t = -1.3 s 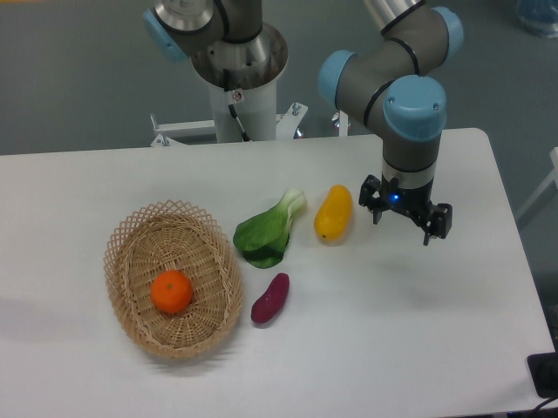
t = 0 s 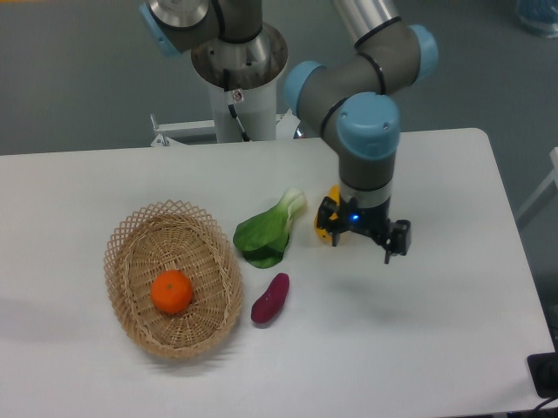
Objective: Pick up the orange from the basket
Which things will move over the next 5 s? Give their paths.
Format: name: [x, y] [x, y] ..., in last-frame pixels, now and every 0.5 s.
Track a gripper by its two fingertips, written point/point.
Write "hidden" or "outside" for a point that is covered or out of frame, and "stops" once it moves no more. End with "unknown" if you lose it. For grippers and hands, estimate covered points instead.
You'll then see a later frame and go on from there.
orange: [172, 292] [172, 292] [172, 292] [172, 292] [172, 292] [172, 292] [173, 293] [175, 297] [211, 292] [264, 282] [328, 264]
gripper: [386, 259]/[338, 244] [344, 274]/[294, 263] [299, 282]/[252, 267] [240, 287]/[196, 270] [200, 287]/[158, 268] [185, 289]/[143, 270] [190, 295]/[150, 276] [187, 296]/[171, 290] [210, 295]/[192, 290] [271, 282]/[252, 277] [339, 265]/[320, 259]

